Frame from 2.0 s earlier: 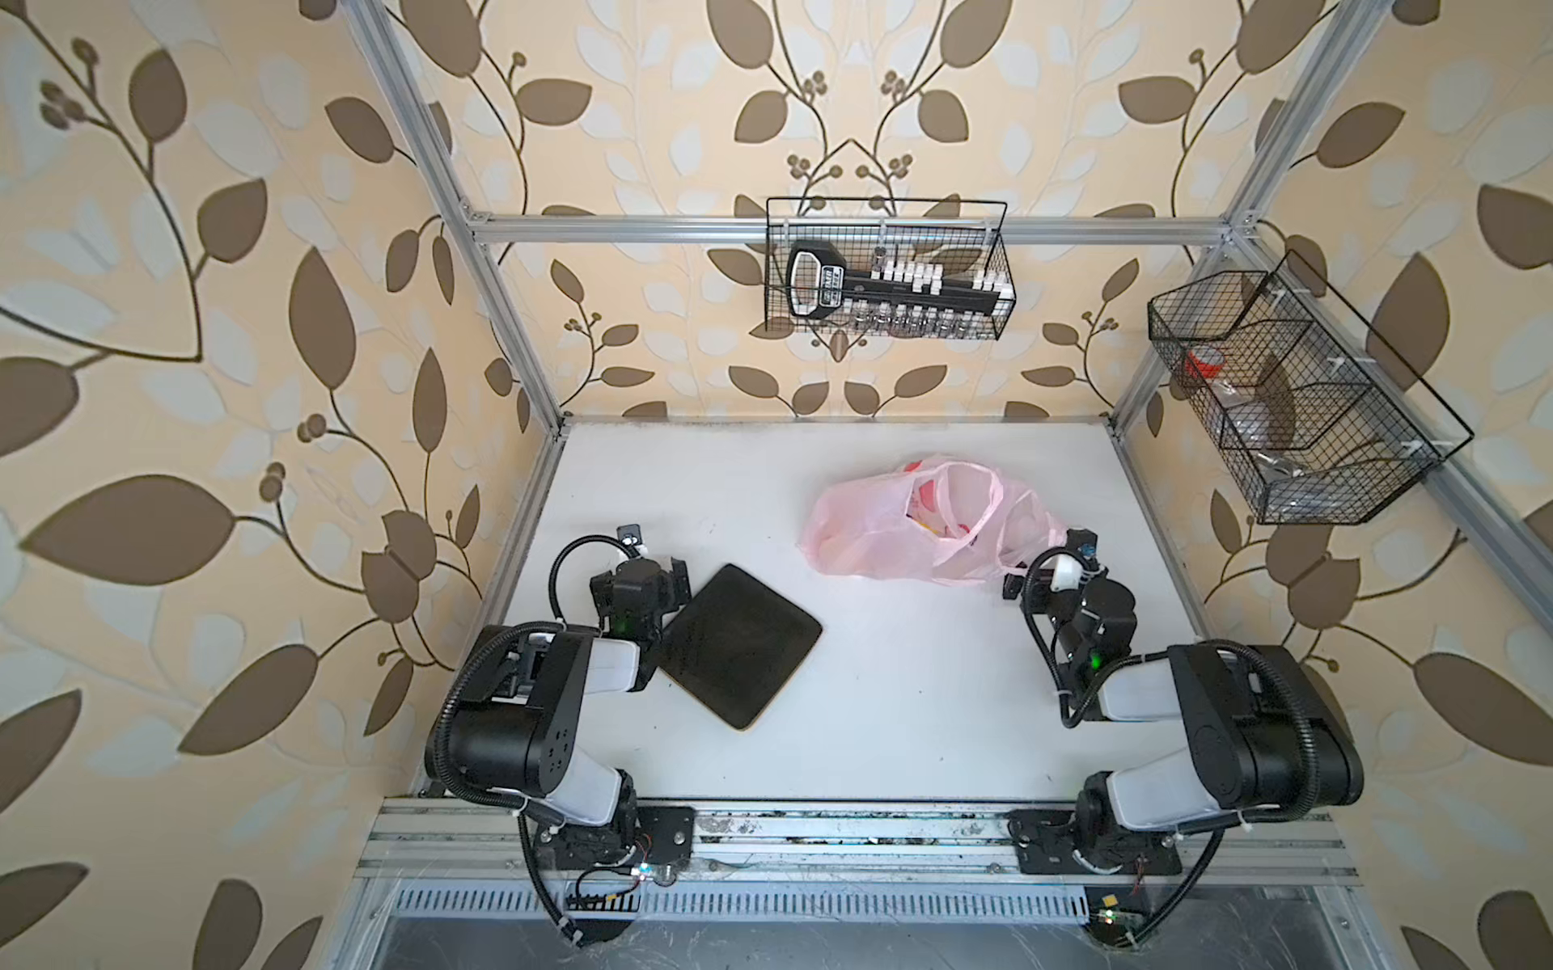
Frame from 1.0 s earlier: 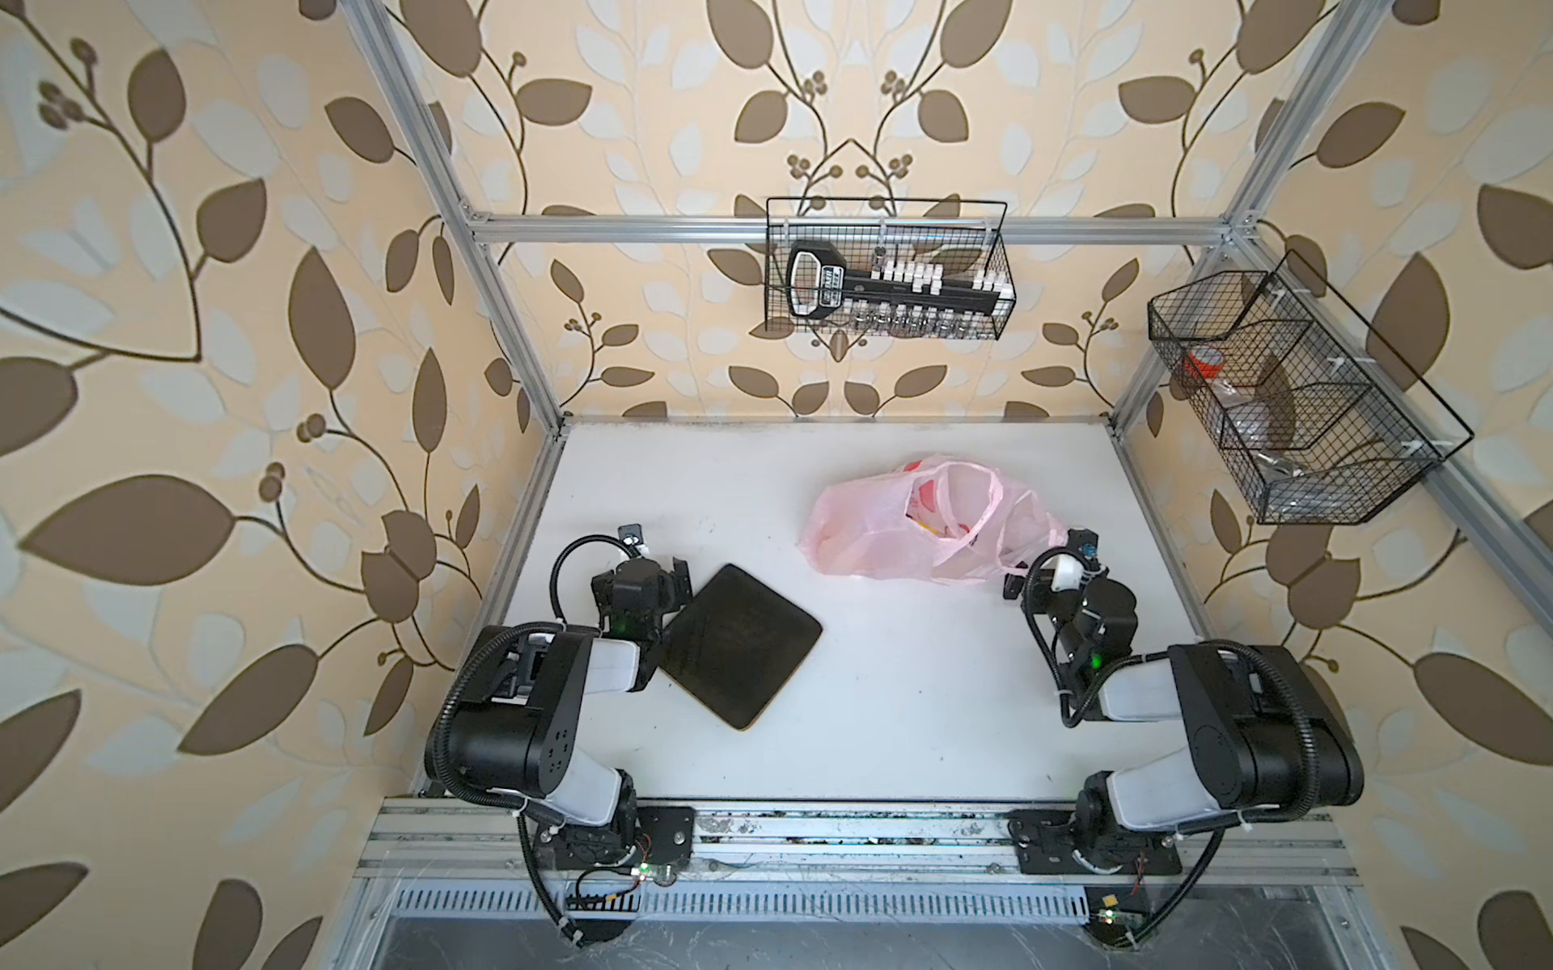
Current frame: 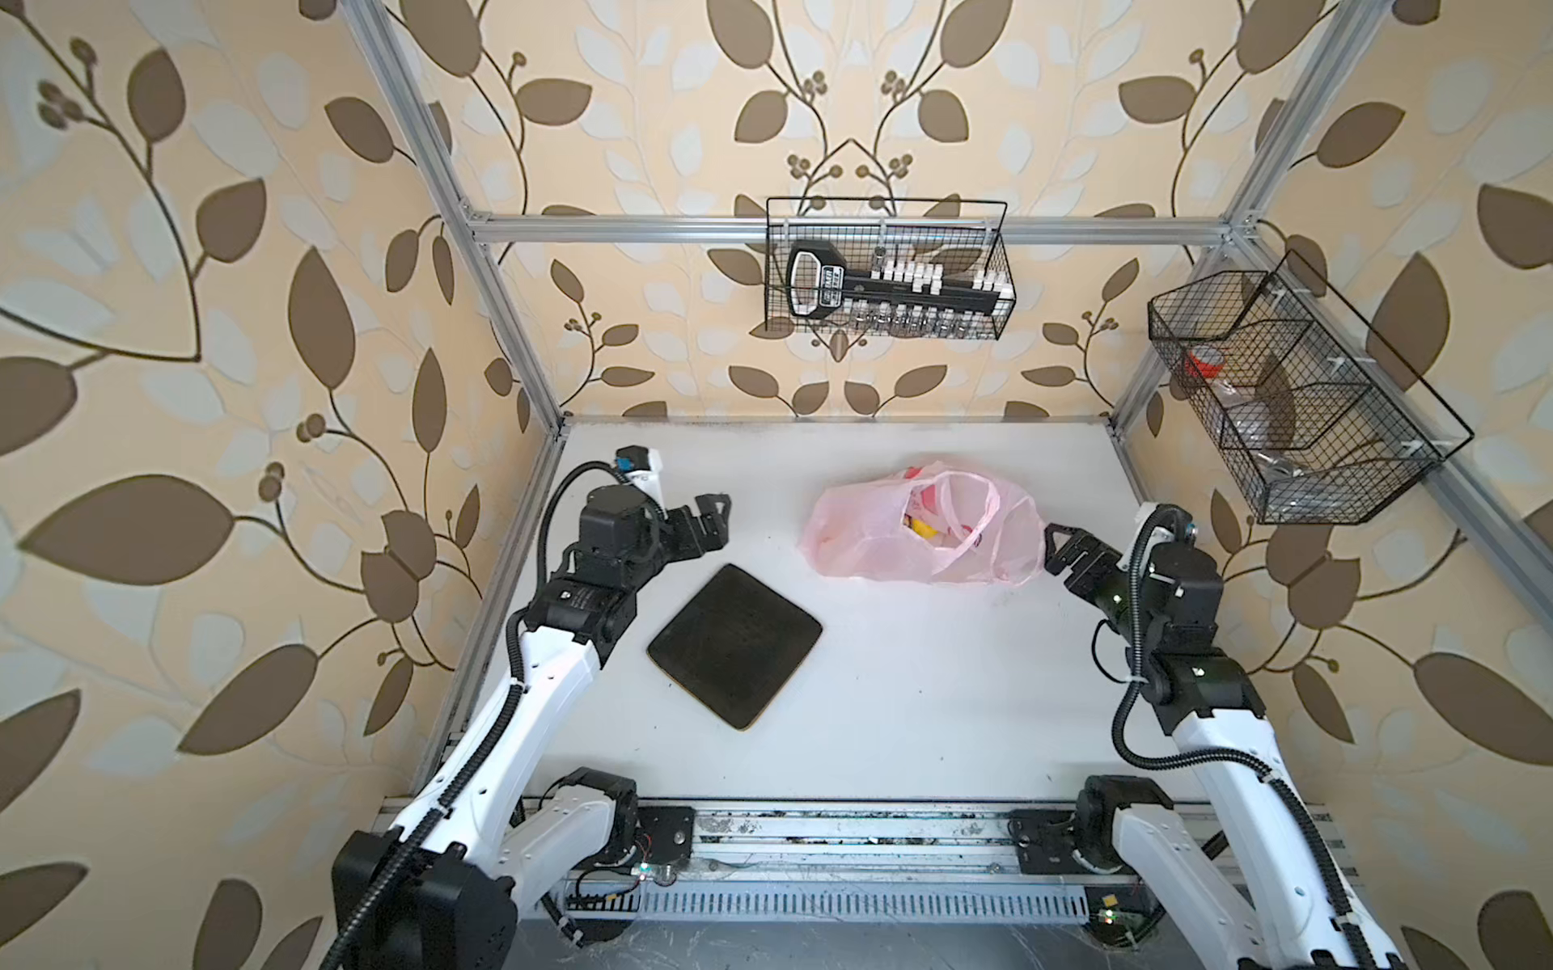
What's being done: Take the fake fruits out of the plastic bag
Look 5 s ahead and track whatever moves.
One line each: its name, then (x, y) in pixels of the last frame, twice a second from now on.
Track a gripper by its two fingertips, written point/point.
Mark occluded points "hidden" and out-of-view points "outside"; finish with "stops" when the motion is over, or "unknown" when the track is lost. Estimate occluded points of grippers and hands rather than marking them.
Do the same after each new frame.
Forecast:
pink plastic bag: (927, 521) (927, 521) (927, 521) (927, 521) (922, 519) (900, 535) (908, 539) (908, 541) (907, 541) (905, 520) (905, 468)
left gripper: (713, 507)/(728, 497) (888, 577)/(915, 572) (932, 556)/(956, 556) (967, 537)/(989, 541) (881, 550)/(895, 550) (852, 575)/(867, 577) (841, 575)/(856, 575) (844, 578)/(860, 578) (835, 577)/(852, 577) (822, 515)/(835, 517) (825, 371)/(830, 378)
right gripper: (1048, 524)/(1051, 567) (1038, 533)/(1046, 575) (1037, 533)/(1046, 576) (1038, 530)/(1047, 574) (1058, 473)/(1065, 529) (945, 543)/(957, 589) (981, 567)/(975, 624) (957, 575)/(959, 628) (957, 563)/(954, 614) (979, 496)/(970, 535) (1012, 366)/(1009, 376)

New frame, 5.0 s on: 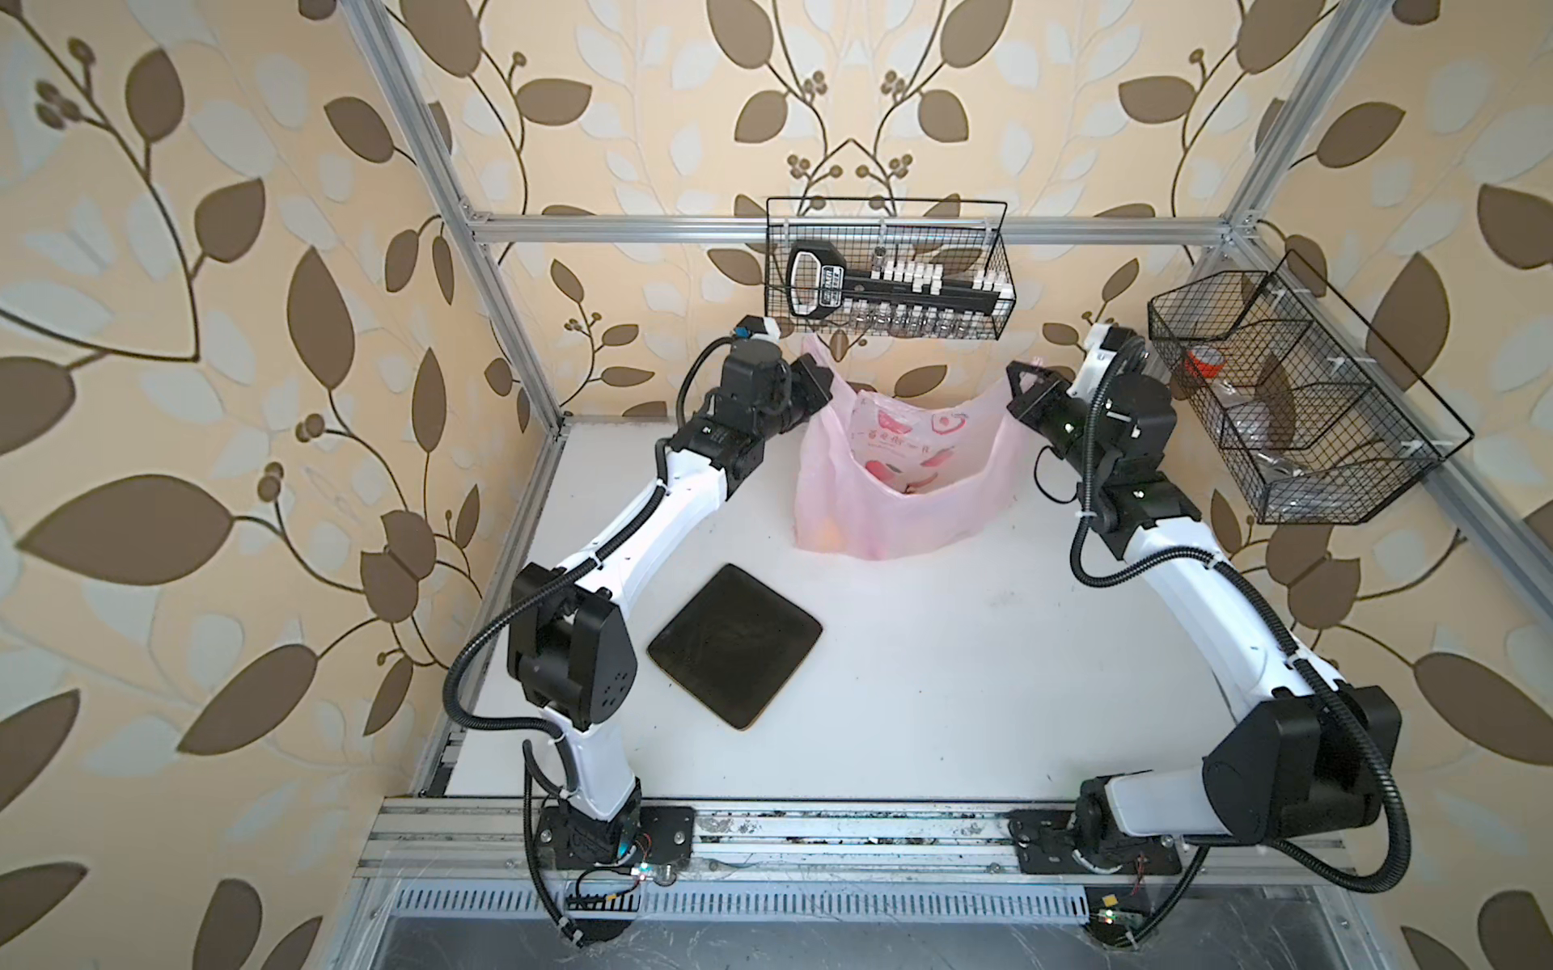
pink plastic bag: (905, 468) (908, 470) (925, 524) (911, 536) (907, 539) (898, 544) (898, 550) (893, 563) (888, 560) (870, 556) (851, 554)
red fake strawberry: hidden hidden (869, 529) (868, 534) (866, 536) (859, 541) hidden hidden hidden hidden (844, 563)
left gripper: (825, 371)/(830, 378) (832, 354)/(835, 361) (847, 517)/(849, 524) (843, 520)/(845, 527) (839, 524)/(839, 531) (828, 532)/(828, 540) (830, 575)/(830, 582) (825, 618)/(825, 626) (837, 621)/(837, 628) (829, 628)/(830, 635) (802, 635)/(806, 643)
right gripper: (1012, 366)/(1009, 376) (1022, 388)/(1019, 398) (1029, 507)/(1026, 514) (1029, 488)/(1031, 535) (877, 516)/(893, 552) (866, 538)/(867, 573) (878, 558)/(881, 587) (890, 577)/(893, 594) (890, 553)/(895, 577) (866, 545)/(874, 576) (844, 544)/(850, 573)

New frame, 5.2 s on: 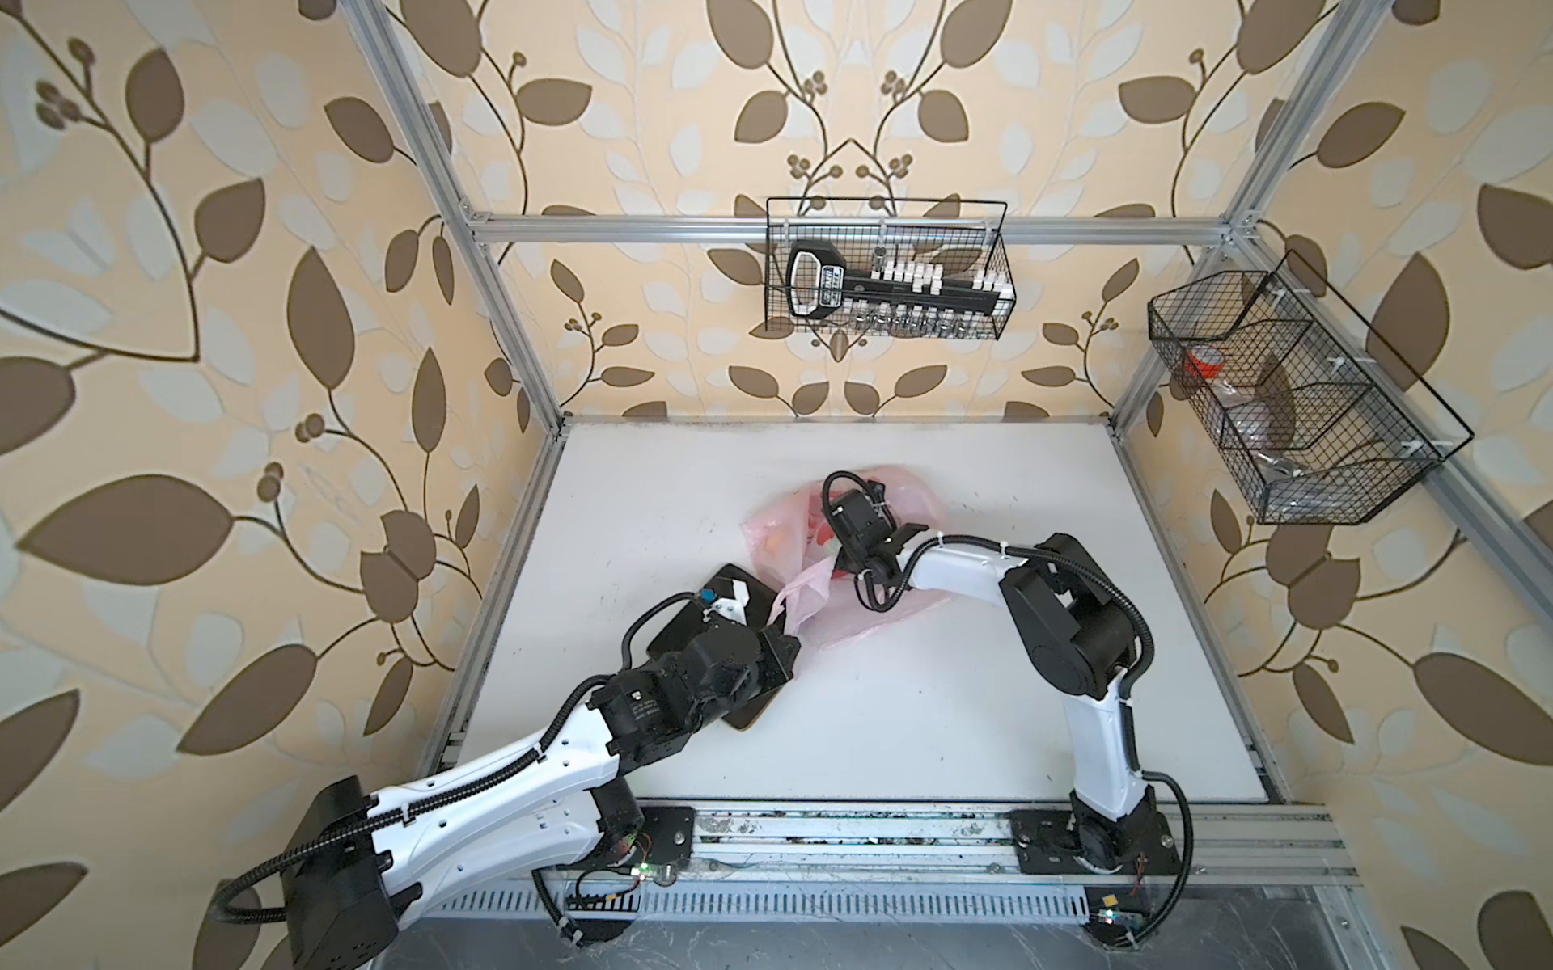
red fake strawberry: (844, 563) (862, 567) (855, 587) (804, 647) (746, 681) stops
left gripper: (793, 638)/(798, 645) (786, 629)/(791, 636) (773, 585)/(777, 593) (765, 549)/(768, 556) (760, 543)/(762, 550) (760, 543)/(762, 550) (762, 541)/(765, 548) (764, 541)/(767, 548) (774, 538)/(776, 546) (809, 555)/(809, 562) (864, 581)/(864, 588)
right gripper: (837, 543)/(842, 572) (859, 543)/(866, 576) (844, 563)/(859, 599) (798, 613)/(790, 646) (738, 657)/(734, 679) (732, 654)/(733, 682) (762, 637)/(776, 682) (869, 570)/(886, 614) (830, 550)/(844, 587) (862, 556)/(867, 578) (930, 559)/(934, 584)

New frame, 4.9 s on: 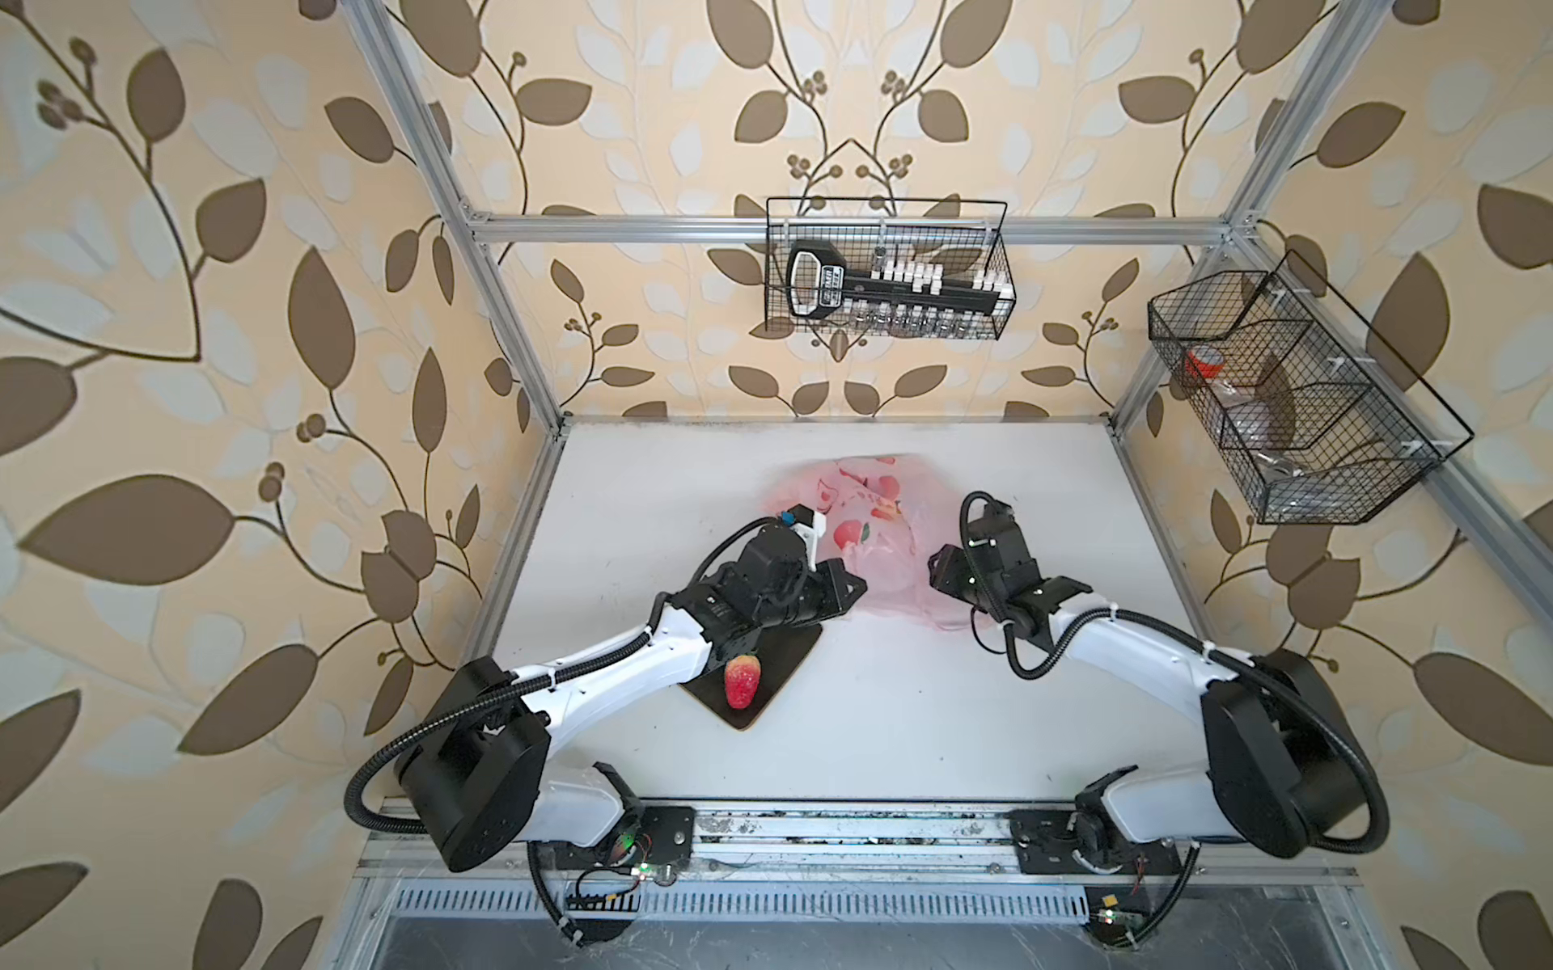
pink plastic bag: (866, 533) (869, 536) (866, 528) (866, 522) (869, 519) (871, 522) (878, 539) (881, 572) (891, 582) (893, 578) (893, 594)
yellow fake lemon with leaves: hidden hidden hidden hidden hidden hidden hidden (899, 575) (918, 612) (924, 627) (912, 613)
left gripper: (864, 582)/(864, 589) (864, 575)/(864, 582) (857, 557)/(857, 565) (863, 551)/(863, 559) (866, 548)/(866, 555) (861, 549)/(861, 556) (846, 550)/(847, 557) (836, 546)/(837, 553) (864, 533)/(864, 540) (897, 496)/(897, 503) (885, 514)/(885, 521)
right gripper: (929, 560)/(932, 582) (934, 553)/(949, 594) (871, 565)/(885, 591) (863, 522)/(871, 551) (865, 511)/(871, 542) (864, 514)/(871, 542) (874, 537)/(877, 563) (888, 570)/(898, 601) (910, 605)/(920, 637) (912, 623)/(924, 652) (904, 623)/(916, 646)

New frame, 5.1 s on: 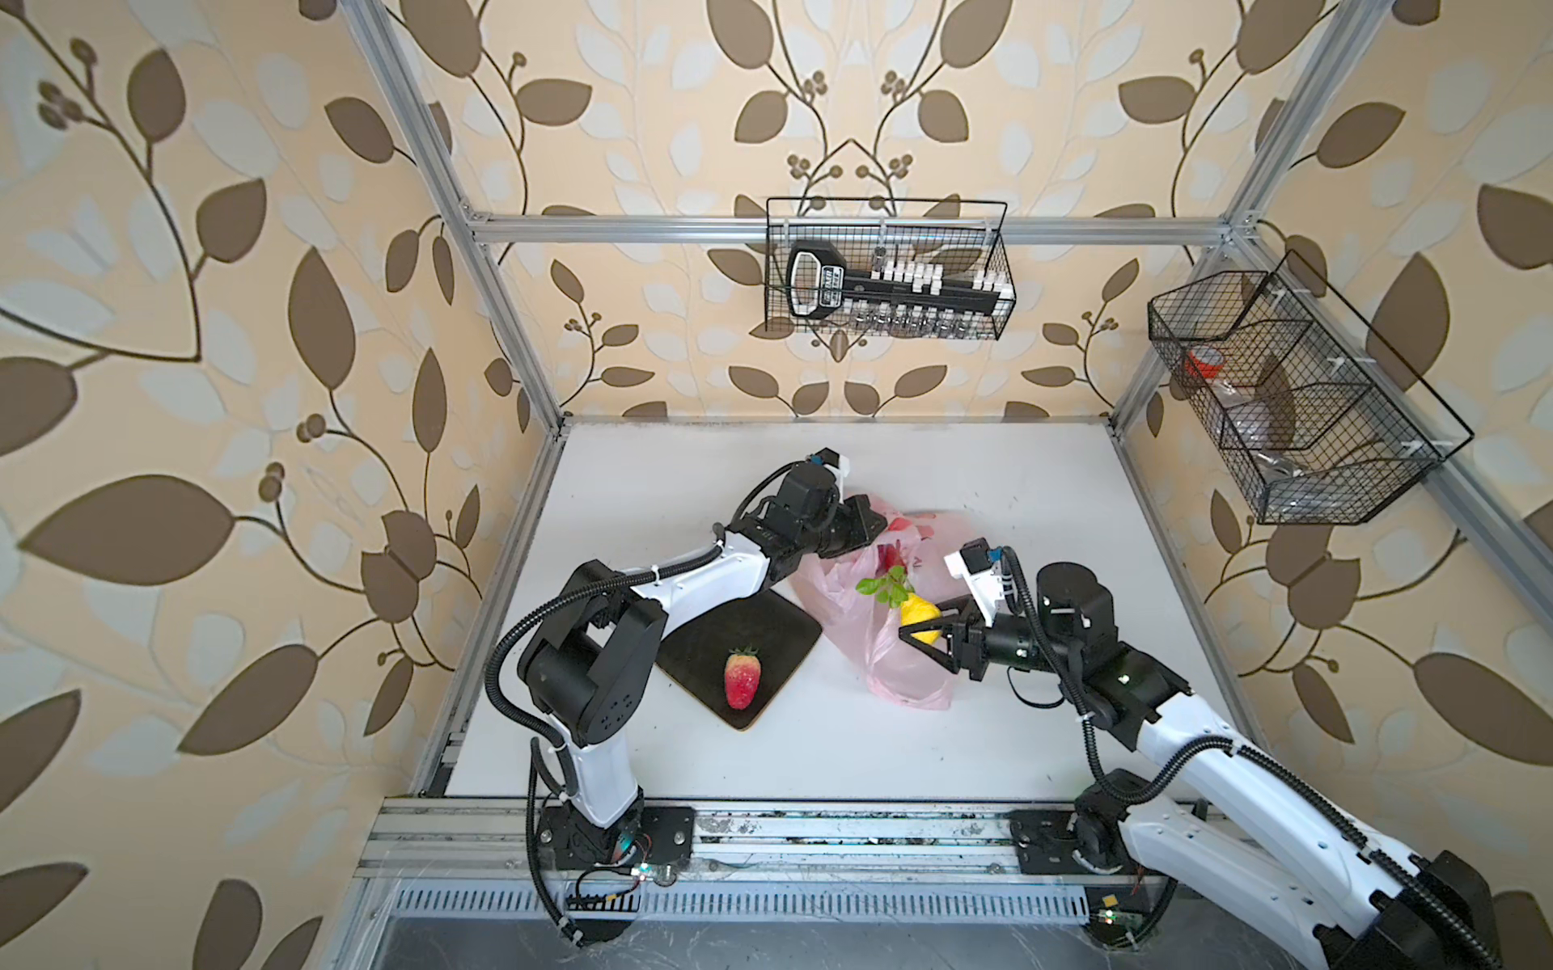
pink plastic bag: (893, 597) (886, 606) (886, 607) (886, 608) (886, 609) (886, 612) (886, 615) (887, 613) (909, 598) (941, 577) (941, 574)
yellow fake lemon with leaves: (910, 611) (832, 664) (811, 655) (789, 645) (771, 638) stops
left gripper: (883, 517)/(883, 524) (878, 487)/(878, 495) (876, 489)/(876, 496) (873, 491)/(873, 498) (871, 493)/(871, 501) (871, 498)/(871, 505) (871, 500)/(871, 507) (873, 500)/(873, 507) (882, 519)/(882, 526) (895, 548)/(895, 555) (886, 530)/(886, 537)
right gripper: (903, 623)/(915, 645) (842, 664)/(825, 694) (818, 652)/(802, 679) (793, 640)/(780, 664) (776, 632)/(768, 655) (783, 638)/(798, 669) (903, 618)/(911, 652) (967, 587)/(971, 613) (993, 551)/(997, 571) (1026, 512)/(1029, 529) (941, 569)/(959, 606)

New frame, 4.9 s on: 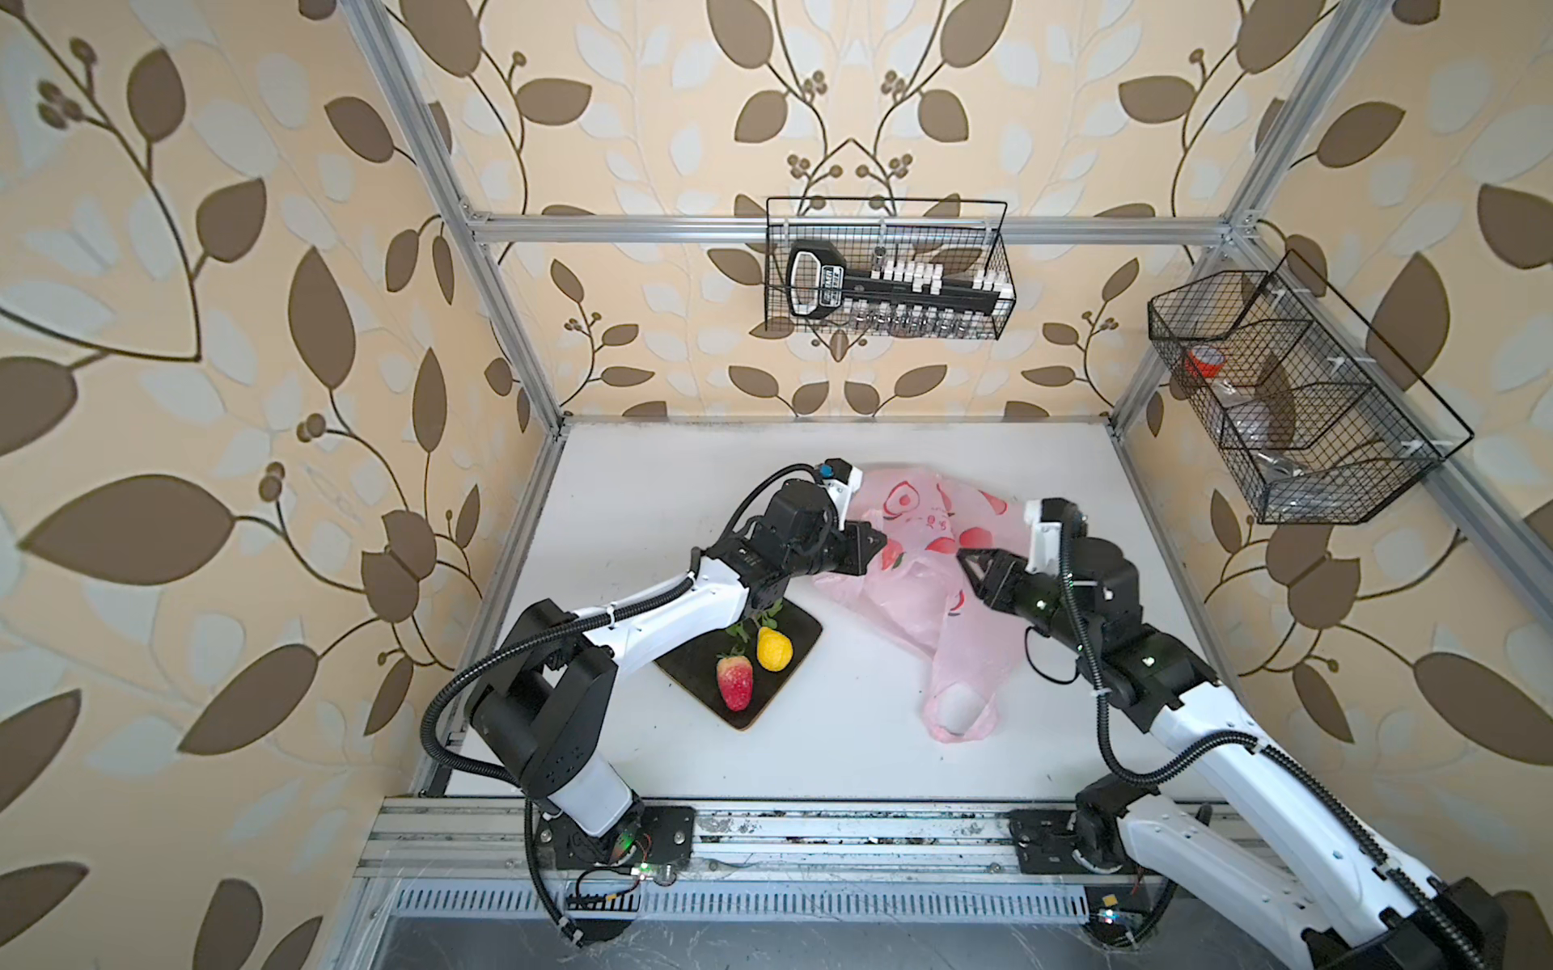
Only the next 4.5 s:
pink plastic bag: (941, 577) (941, 564) (939, 553) (928, 546) (914, 535) (893, 514) (896, 516) (897, 525) stops
left gripper: (886, 536)/(886, 543) (884, 520)/(884, 527) (871, 531)/(871, 538) (868, 540)/(868, 547) (860, 548)/(860, 555) (853, 545)/(854, 556) (847, 543)/(847, 571) (881, 592)/(869, 638) (852, 559)/(849, 611) (830, 467)/(842, 504)
right gripper: (959, 553)/(978, 594) (892, 594)/(904, 620) (866, 555)/(871, 582) (855, 539)/(861, 569) (848, 524)/(853, 556) (847, 520)/(854, 554) (870, 539)/(880, 572) (886, 554)/(910, 584) (890, 558)/(922, 589) (888, 555)/(922, 589)

